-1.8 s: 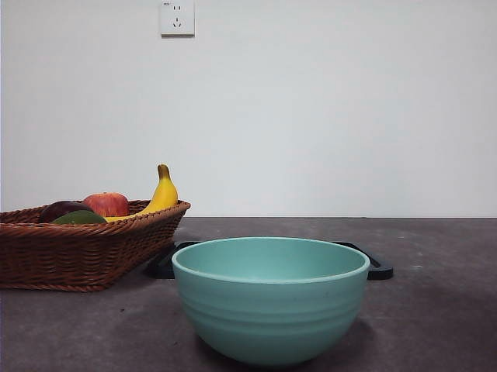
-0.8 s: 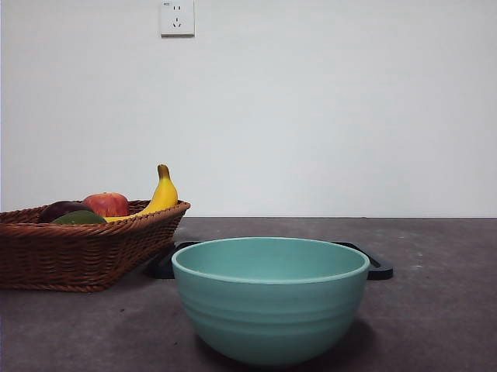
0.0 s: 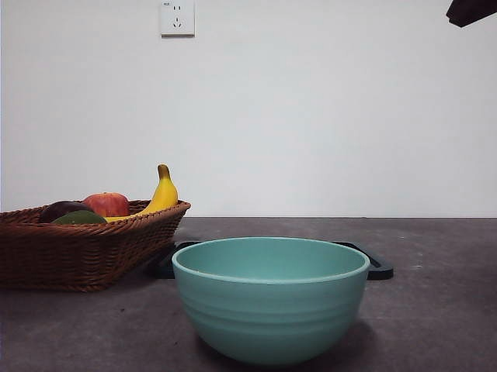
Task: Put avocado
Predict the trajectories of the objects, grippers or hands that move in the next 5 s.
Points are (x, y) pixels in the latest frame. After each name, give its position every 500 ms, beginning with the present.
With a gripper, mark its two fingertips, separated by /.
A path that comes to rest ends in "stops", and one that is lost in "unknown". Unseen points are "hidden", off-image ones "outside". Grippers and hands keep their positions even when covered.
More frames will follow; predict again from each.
green avocado: (79, 227) (79, 227) (79, 227) (79, 227) (79, 227) (77, 228) (99, 169) (195, 158) (256, 225) (272, 279) (275, 290)
left gripper: outside (0, 68)/(21, 27) (7, 104)/(60, 70) (33, 160)/(94, 146) (48, 223)/(106, 220) (47, 241)/(97, 241) (76, 183)/(127, 179) (176, 172)/(236, 166) (233, 238)/(293, 239) (245, 283)/(302, 290) (228, 197)/(282, 188)
right gripper: (413, 0)/(453, 22) (426, 0)/(466, 46) (429, 0)/(471, 53) (429, 0)/(471, 53) (429, 0)/(471, 53) (429, 0)/(471, 53) (429, 0)/(471, 53) (430, 0)/(471, 54) (432, 0)/(473, 55) (434, 0)/(476, 56) (435, 0)/(477, 57)

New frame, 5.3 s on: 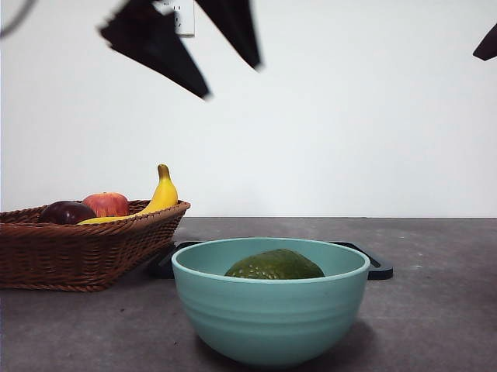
green avocado: (275, 290) (275, 290) (275, 290) (275, 290) (274, 288) (265, 231) (263, 180) (264, 217) (262, 229) stops
teal bowl: (270, 299) (270, 299) (270, 299) (270, 299) (269, 298) (260, 240) (260, 185) (262, 221) (260, 233) stops
left gripper: (207, 98)/(258, 67) (67, 8)/(118, 0) outside outside outside outside outside outside outside outside outside
right gripper: (436, 0)/(478, 57) (431, 12)/(475, 72) (383, 94)/(429, 142) (313, 220)/(352, 234) (309, 264)/(333, 264) (307, 217)/(320, 214) (300, 172)/(309, 169) (298, 209)/(307, 206) (295, 198)/(314, 198) (332, 70)/(358, 79) (396, 9)/(426, 17)

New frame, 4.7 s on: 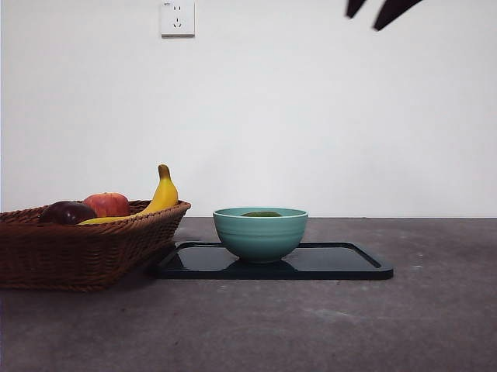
left gripper: outside (0, 76)/(5, 39) (0, 55)/(10, 16) (0, 43)/(13, 2) outside outside outside outside outside outside outside
right gripper: (349, 17)/(377, 29) (417, 5)/(448, 12) outside outside outside outside outside outside outside outside outside

